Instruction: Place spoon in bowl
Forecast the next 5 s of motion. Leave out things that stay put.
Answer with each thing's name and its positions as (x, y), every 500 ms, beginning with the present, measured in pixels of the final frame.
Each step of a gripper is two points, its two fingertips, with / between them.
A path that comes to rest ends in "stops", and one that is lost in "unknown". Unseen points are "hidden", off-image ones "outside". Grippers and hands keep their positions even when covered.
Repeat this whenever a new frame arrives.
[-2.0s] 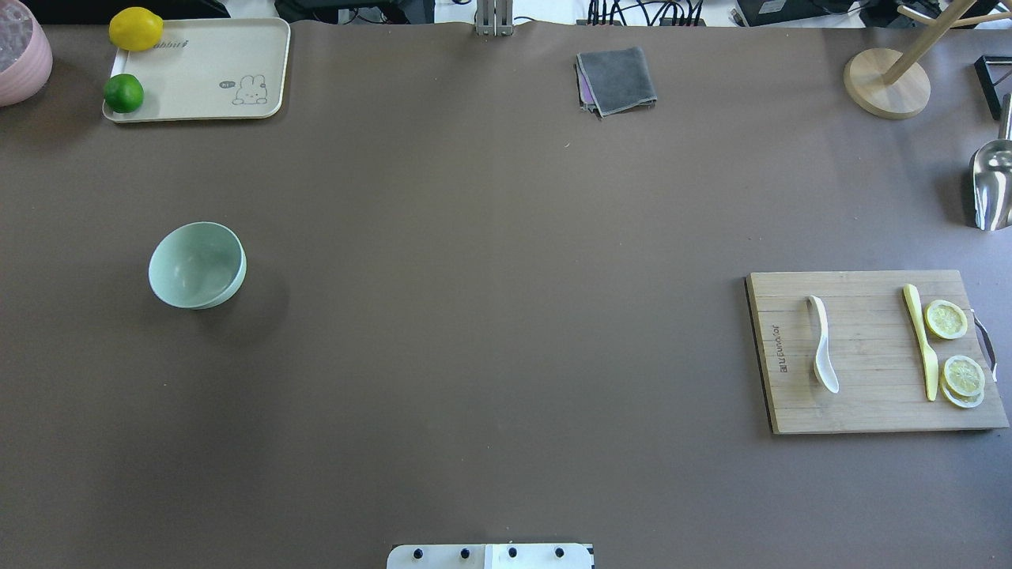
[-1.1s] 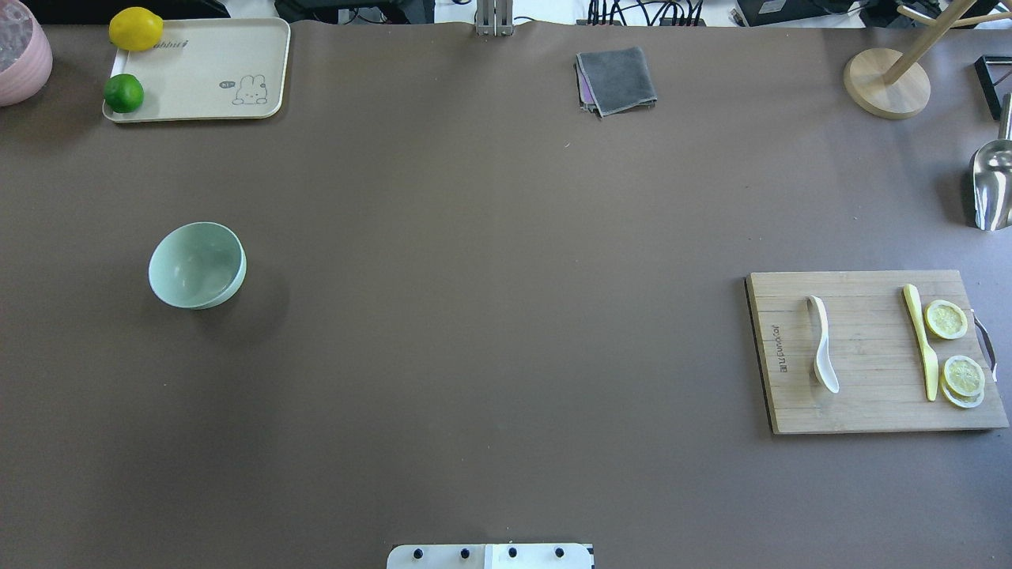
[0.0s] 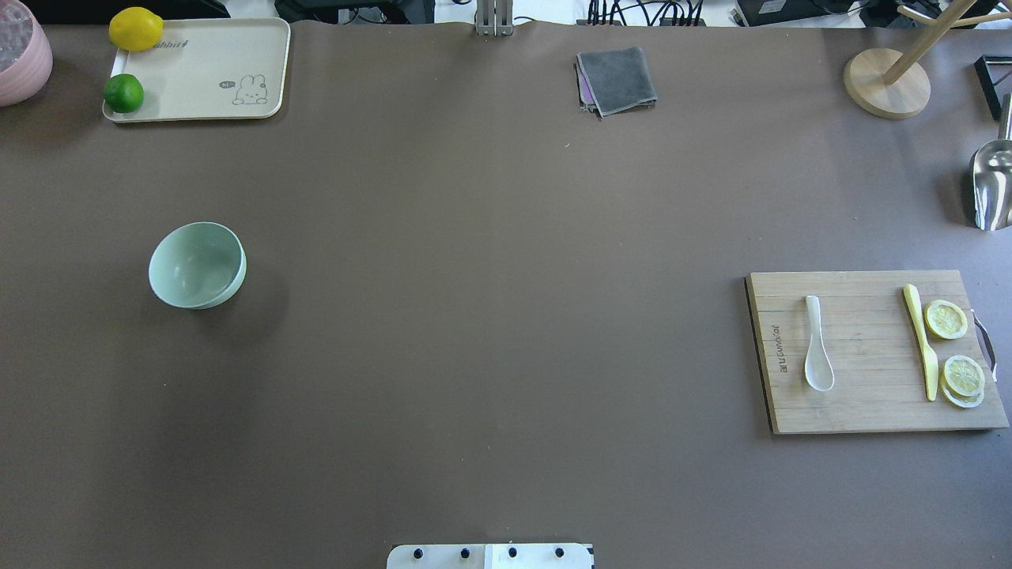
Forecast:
mint green bowl: (198, 266) (198, 266) (198, 266) (198, 266) (219, 259) (264, 244) (333, 244) (421, 256) (466, 274) (476, 283) (476, 283)
robot's left gripper: outside outside (67, 218)/(111, 226) (136, 232)/(176, 239) (197, 261)/(212, 263) (230, 251)/(233, 251) (319, 233)/(322, 233) (414, 258)/(417, 258) (443, 275)/(449, 274) (384, 253)/(435, 252) (191, 190)/(254, 200)
robot's right gripper: outside (928, 226)/(995, 224) (884, 230)/(950, 230) (884, 233)/(949, 233) (886, 233)/(951, 233) (886, 233)/(951, 233) (885, 233)/(951, 233) (885, 233)/(951, 233) (884, 234)/(949, 233) (879, 232)/(944, 232) (836, 234)/(900, 240)

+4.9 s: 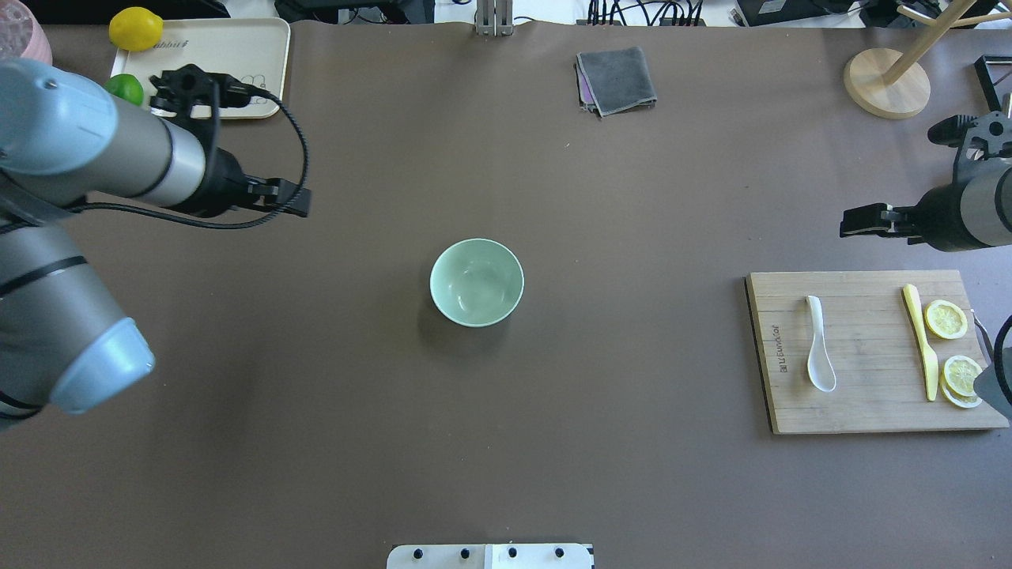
white ceramic spoon: (821, 348) (821, 348) (821, 348) (821, 348) (821, 348) (819, 347) (800, 343) (706, 315) (611, 287) hidden hidden
robot's left gripper: (242, 202)/(305, 208) (5, 163)/(62, 186) outside/(19, 188) outside/(21, 190) outside/(21, 189) outside/(22, 189) outside/(22, 188) outside/(22, 189) stops
robot's right gripper: (846, 231)/(910, 236) (815, 262)/(879, 268) (808, 303)/(866, 308) (800, 311)/(844, 318) (801, 313)/(827, 318) (804, 315)/(827, 320) (792, 311)/(802, 313) (712, 272)/(722, 277) (625, 253)/(635, 260) (537, 246)/(545, 254) (518, 255)/(527, 263)

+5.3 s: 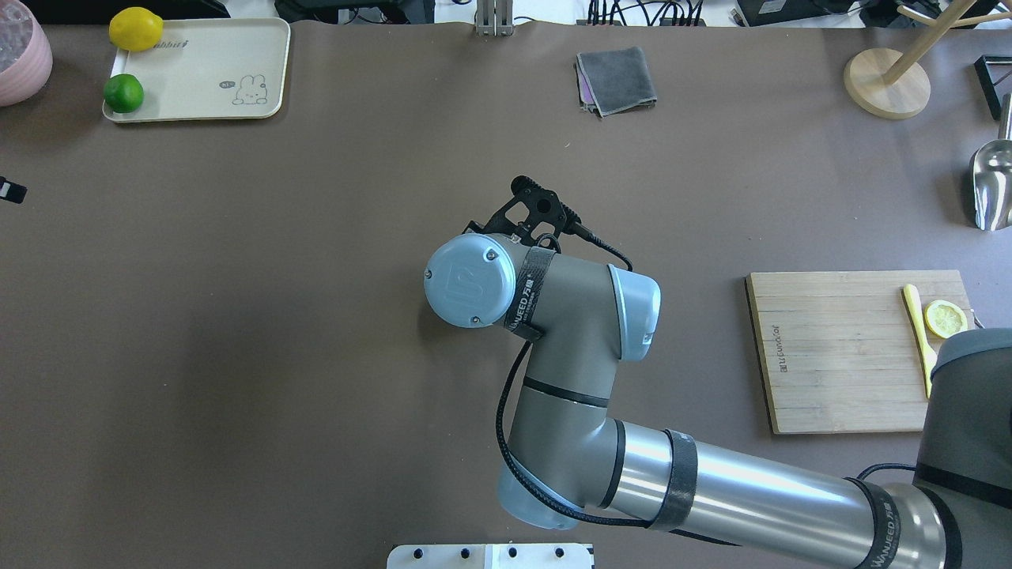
robot's left gripper: outside/(23, 195) outside/(18, 196) outside outside outside outside outside outside outside outside outside
robot's right gripper: (508, 245)/(536, 264) (593, 211)/(659, 226) (818, 176)/(893, 167) outside outside outside outside stops

